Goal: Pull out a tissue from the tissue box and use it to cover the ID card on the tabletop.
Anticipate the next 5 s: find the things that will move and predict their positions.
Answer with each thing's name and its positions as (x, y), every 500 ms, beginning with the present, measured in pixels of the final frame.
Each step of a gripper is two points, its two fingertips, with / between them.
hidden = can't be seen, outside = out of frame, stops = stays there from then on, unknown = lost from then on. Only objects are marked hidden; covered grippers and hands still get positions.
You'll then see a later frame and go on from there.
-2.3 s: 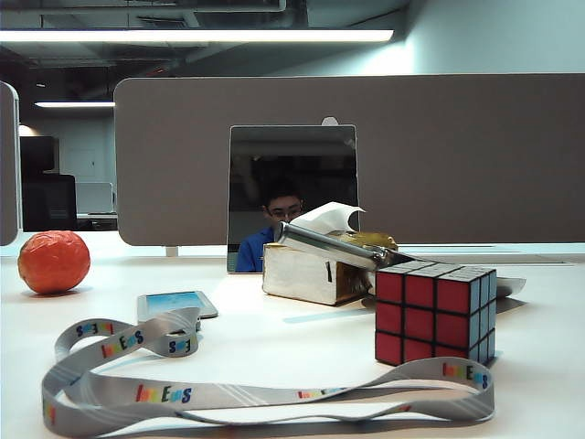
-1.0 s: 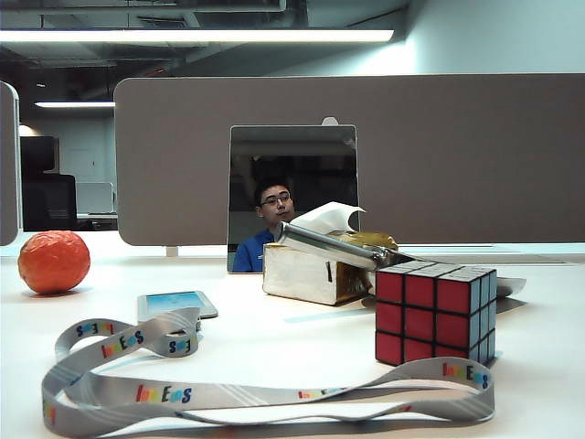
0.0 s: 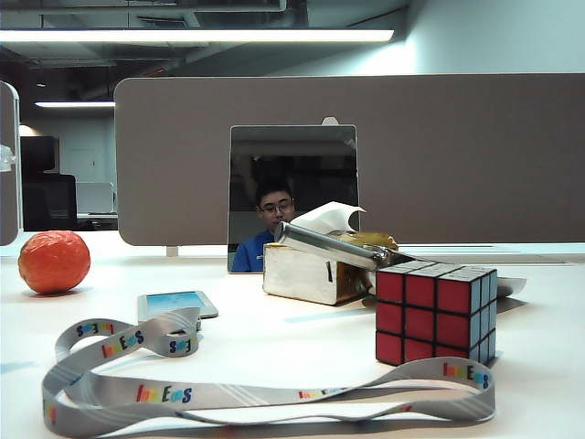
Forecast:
white tissue: (324, 223) (324, 223) (324, 223) (324, 223) (324, 223) (324, 223) (324, 224) (324, 223) (326, 205) (318, 175) (265, 171)
gold and white tissue box: (327, 268) (327, 268) (327, 268) (327, 268) (327, 268) (327, 268) (327, 268) (327, 268) (327, 267) (325, 265) (288, 272)
robot's right gripper: outside outside outside outside (341, 95)/(342, 95) (337, 166)/(349, 181) (360, 205)/(377, 222) (346, 213)/(355, 225) (326, 164)/(327, 165) (296, 105)/(296, 106) (225, 77)/(225, 78)

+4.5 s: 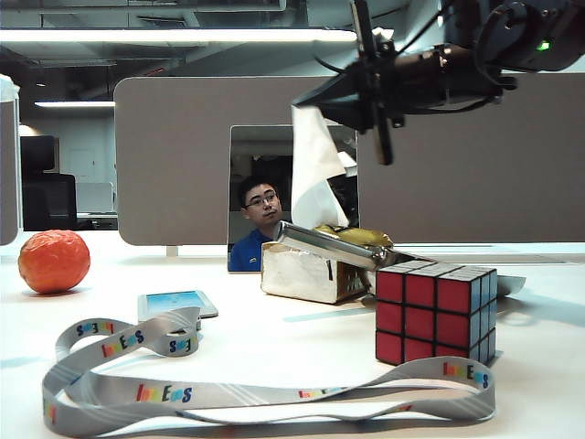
white tissue: (317, 174) (265, 170) (263, 156) (198, 209) (151, 255) (153, 267) (148, 262) (123, 267) (131, 251) (143, 238) (152, 238)
gold and white tissue box: (324, 265) (288, 272) (280, 275) stops
robot's right gripper: (293, 103)/(293, 104) (225, 74)/(226, 75) (245, 49)/(245, 50) (160, 75)/(161, 76) (126, 196)/(127, 196) (139, 199)/(139, 200) (160, 180)/(161, 181) (175, 213)/(176, 214) (189, 203)/(190, 204) (180, 130)/(181, 131) (161, 138)/(161, 139)

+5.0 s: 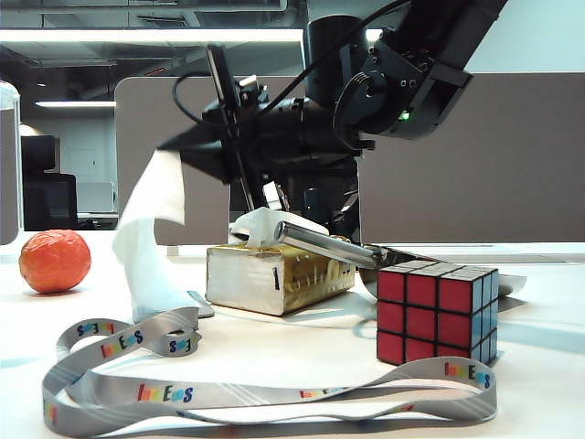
white tissue: (154, 240) (137, 225) (120, 210) (103, 196) (129, 246) (157, 267) (192, 278) (212, 278) (214, 276) (218, 271) (220, 275)
gold and white tissue box: (280, 277) (280, 277) (280, 277) (280, 277) (280, 277) (290, 277) (301, 275) (308, 274) stops
robot's right gripper: (162, 147)/(162, 148) (151, 49)/(151, 50) (136, 105)/(136, 106) (114, 102)/(114, 103) (153, 167)/(154, 168) (186, 238)/(187, 239) (199, 244)/(200, 245) (227, 239)/(234, 245) (234, 219)/(241, 224) (230, 205)/(243, 217) (243, 171)/(256, 182)

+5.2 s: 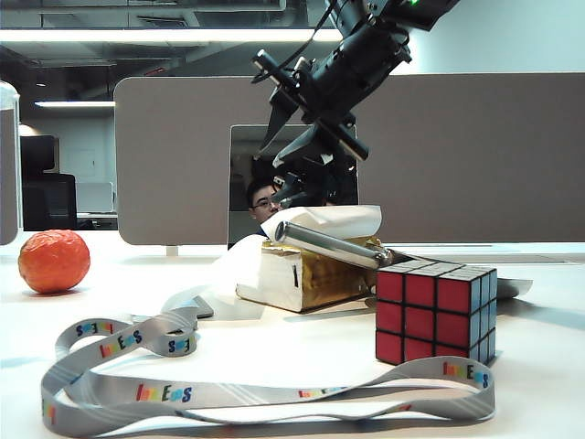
robot's right gripper: (260, 148)/(273, 159) (304, 82)/(317, 89) outside/(369, 1) outside outside outside outside outside outside outside outside

